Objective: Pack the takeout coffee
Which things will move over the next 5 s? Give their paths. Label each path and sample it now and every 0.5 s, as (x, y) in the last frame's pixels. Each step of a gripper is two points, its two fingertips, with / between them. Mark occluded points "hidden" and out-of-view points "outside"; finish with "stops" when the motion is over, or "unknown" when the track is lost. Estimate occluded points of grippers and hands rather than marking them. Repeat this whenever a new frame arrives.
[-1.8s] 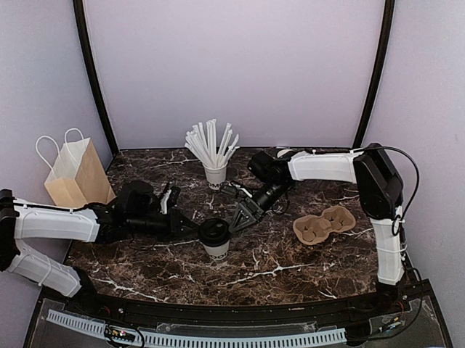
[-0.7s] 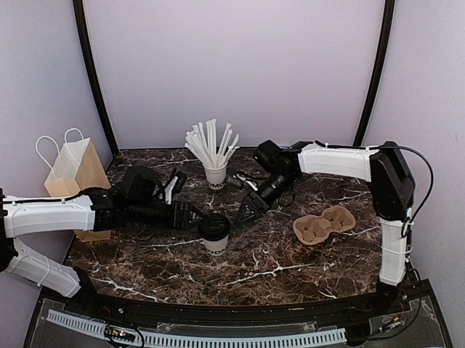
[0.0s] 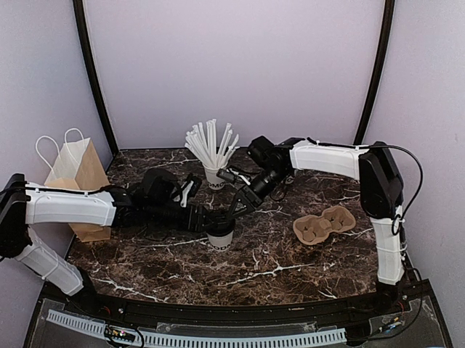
white coffee cup with black lid: (220, 232) (225, 231) (223, 228) (222, 228) (221, 228) (222, 229) (226, 231) (231, 231) stops
robot's left gripper: (203, 222)/(216, 223) (215, 216)/(227, 217) (214, 213)/(226, 215) (201, 193)/(215, 196) (182, 233)/(195, 227) (198, 234)/(207, 226) (205, 233)/(211, 227) (213, 231)/(217, 227) (214, 229)/(218, 225) (214, 229)/(218, 225) (215, 232)/(218, 229)
robot's right gripper: (229, 218)/(232, 214) (236, 226)/(239, 224) (237, 231)/(241, 229) (239, 228)/(243, 226) (228, 207)/(234, 207) (229, 212)/(234, 214) (231, 218)/(235, 221) (237, 216)/(240, 220) (245, 209)/(247, 212) (249, 218)/(251, 221) (250, 221)/(253, 224)

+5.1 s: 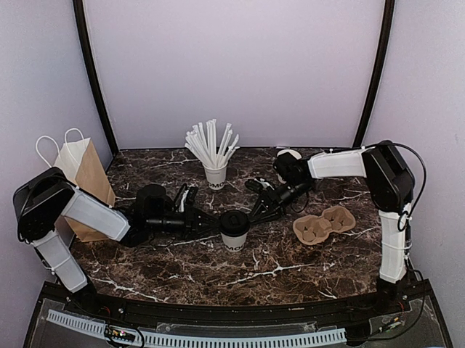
white coffee cup with black lid: (234, 230) (235, 225) (231, 231) (230, 232) (230, 232) (230, 232) (230, 232) (230, 232) (233, 229) (241, 220) (244, 218)
robot's left gripper: (216, 232)/(218, 229) (214, 218)/(220, 216) (205, 208)/(214, 207) (186, 191)/(207, 190) (174, 187)/(197, 190) (178, 190)/(200, 193) (179, 191)/(200, 194) (180, 195)/(201, 197) (180, 196)/(202, 199) stops
robot's right gripper: (251, 221)/(253, 224) (251, 212)/(255, 214) (253, 195)/(259, 193) (245, 203)/(248, 185) (235, 236)/(234, 210) (230, 233)/(230, 207) (231, 235)/(231, 209) (233, 237)/(233, 212) (234, 231)/(235, 209) (272, 199)/(279, 183) (260, 210)/(265, 185)

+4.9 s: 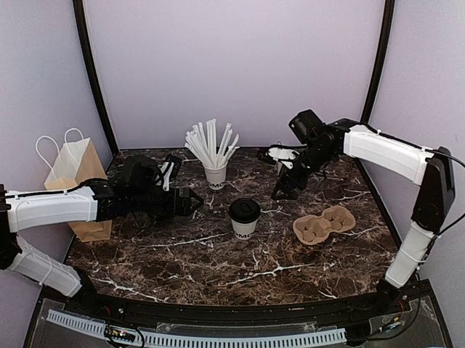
white coffee cup with black lid: (244, 218) (244, 218) (244, 218) (246, 218) (285, 194) (301, 185) stops
robot's left gripper: (181, 199)/(203, 202) (182, 198)/(204, 200) (184, 201)/(205, 204) (184, 201)/(205, 204) (184, 201)/(205, 204) (185, 201)/(207, 204) (183, 190)/(205, 192) (135, 135)/(160, 135) (44, 141)/(68, 135) (45, 170)/(64, 163) (57, 162)/(58, 162)
robot's right gripper: (272, 199)/(280, 178) (247, 220)/(251, 196) (242, 221)/(246, 199) (244, 217)/(248, 198) (284, 186)/(294, 172) (298, 180)/(311, 168) (297, 183)/(312, 169) (299, 167)/(313, 152) (288, 188)/(299, 170) (289, 191)/(300, 172) (289, 193)/(299, 174)

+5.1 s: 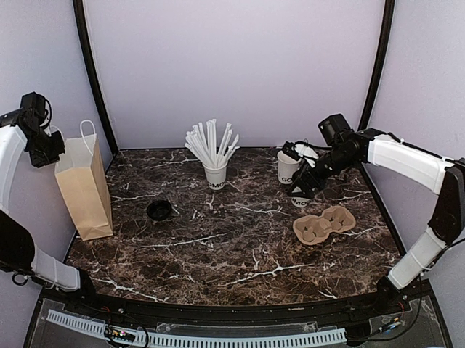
brown paper bag with white handles: (84, 186) (98, 154) (146, 157) (167, 178) (197, 206) (216, 220) stops
brown cardboard cup carrier: (324, 225) (324, 225) (324, 225) (324, 225) (324, 225) (324, 225) (324, 225) (324, 225) (325, 226) (321, 206) (294, 146)
robot's left gripper: (57, 159)/(58, 158) (82, 123)/(83, 123) (110, 123)/(111, 122) (134, 138)/(134, 137) (188, 172)/(189, 172) (197, 169)/(202, 171) (184, 155)/(190, 158) (184, 158)/(190, 161) (185, 159)/(191, 161) (184, 158)/(189, 161) (177, 152)/(183, 155)
robot's right gripper: (289, 194)/(299, 175) (289, 196)/(299, 177) (297, 192)/(306, 175) (308, 211)/(314, 199) (328, 223)/(329, 205) (330, 226)/(326, 210) (330, 228)/(325, 213) (328, 230)/(324, 217) (328, 231)/(324, 220) (328, 224)/(325, 216) (302, 141)/(300, 131)

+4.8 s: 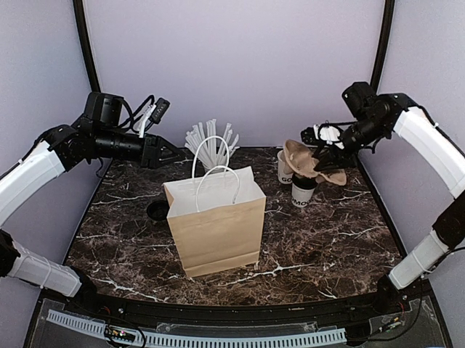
brown paper bag with white handles: (216, 220) (216, 220) (216, 220) (210, 225) (204, 232) (209, 233) (209, 233) (208, 234) (203, 241) (208, 242) (213, 243)
brown cardboard cup carrier: (312, 164) (256, 109) (222, 127) (212, 138) (207, 147) (204, 139) (201, 148) (204, 155) (205, 188) (211, 205) (212, 216)
robot's left gripper: (178, 153)/(184, 156) (169, 150)/(175, 152) (168, 158)/(175, 159) (165, 188)/(175, 188) (155, 187)/(167, 183) (155, 203)/(166, 199) (139, 197)/(164, 186) (152, 230)/(185, 223) (134, 226)/(168, 215) (133, 222)/(167, 213) (136, 209)/(168, 198)
robot's right gripper: (316, 169)/(314, 160) (265, 117)/(262, 107) (227, 135)/(223, 127) (220, 152)/(216, 144) (215, 153)/(211, 145) (210, 142)/(209, 135) (209, 151)/(208, 142) (209, 164)/(208, 155) (210, 198)/(209, 189) (214, 214)/(215, 204) (216, 224)/(216, 212)

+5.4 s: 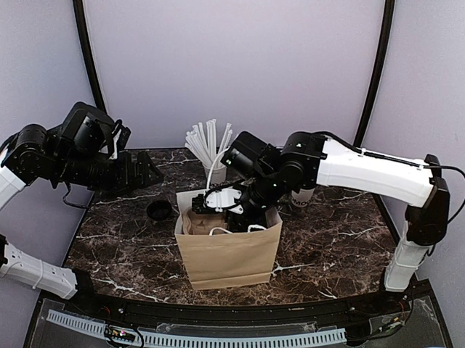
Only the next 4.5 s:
brown paper bag with white handles: (228, 240) (241, 240) (251, 241) (249, 249) (260, 250) (263, 248) (260, 244) (238, 223) (225, 211) (222, 207)
robot's left gripper: (132, 189)/(162, 177) (125, 180)/(157, 173) (125, 184)/(156, 181) (182, 172)/(207, 183) (217, 172)/(234, 185) (225, 180)/(235, 191) (253, 198)/(254, 200) (228, 174)/(229, 174) (213, 161)/(220, 165) (204, 149)/(211, 151)
robot's right gripper: (229, 235)/(228, 224) (246, 242)/(243, 230) (255, 251)/(248, 227) (252, 225)/(244, 193) (256, 217)/(249, 183) (267, 223)/(254, 190) (276, 227)/(260, 193) (279, 154)/(275, 119) (266, 200)/(256, 174) (237, 181)/(236, 171)

